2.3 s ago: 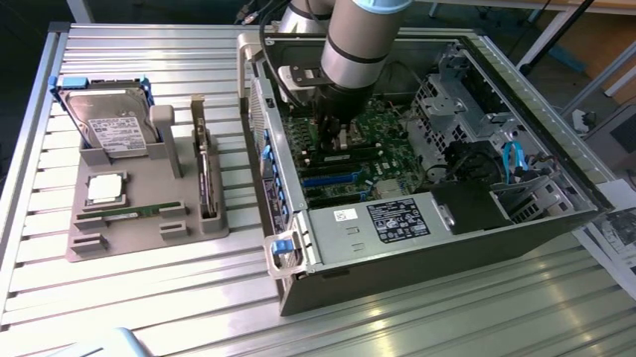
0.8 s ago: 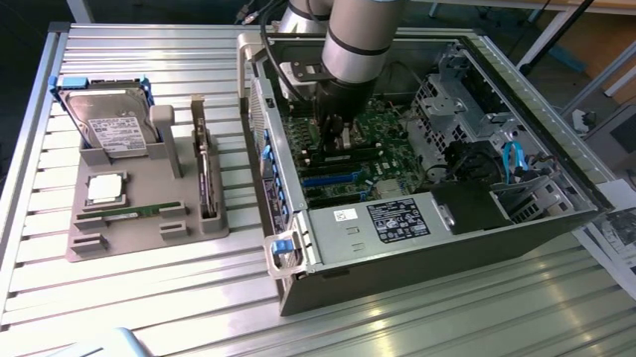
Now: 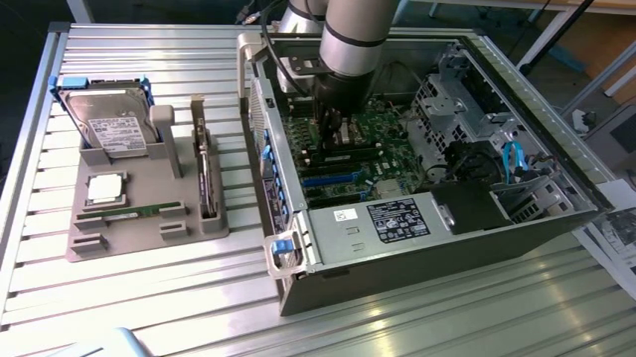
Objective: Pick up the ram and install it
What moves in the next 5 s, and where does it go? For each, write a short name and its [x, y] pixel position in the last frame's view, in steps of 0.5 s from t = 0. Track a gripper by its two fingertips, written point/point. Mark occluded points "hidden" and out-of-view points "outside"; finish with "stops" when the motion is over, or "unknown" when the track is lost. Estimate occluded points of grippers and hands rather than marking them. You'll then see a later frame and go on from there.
black robot gripper: [327, 150]/[326, 146] [326, 151]/[325, 147] [326, 152]/[325, 148] [326, 153]/[325, 149] [326, 153]/[325, 149] [327, 152]/[326, 148] [330, 147]/[329, 143] [333, 143]/[331, 139] [335, 139]/[334, 135] [342, 136]/[341, 132] [354, 135]/[353, 131]

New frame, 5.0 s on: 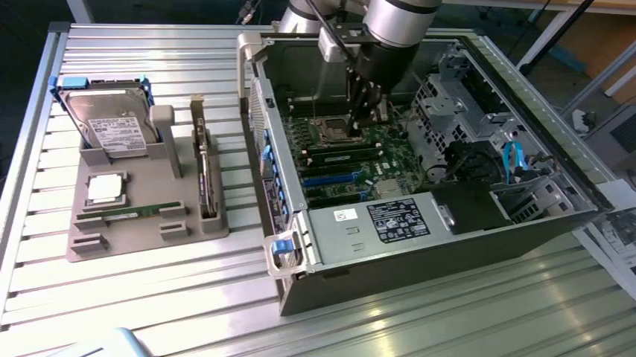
black robot gripper: [354, 135]/[353, 131] [371, 133]/[370, 129] [383, 132]/[382, 128] [395, 131]/[394, 127] [396, 131]/[395, 127] [396, 131]/[396, 127] [396, 131]/[396, 127] [395, 131]/[395, 127] stops

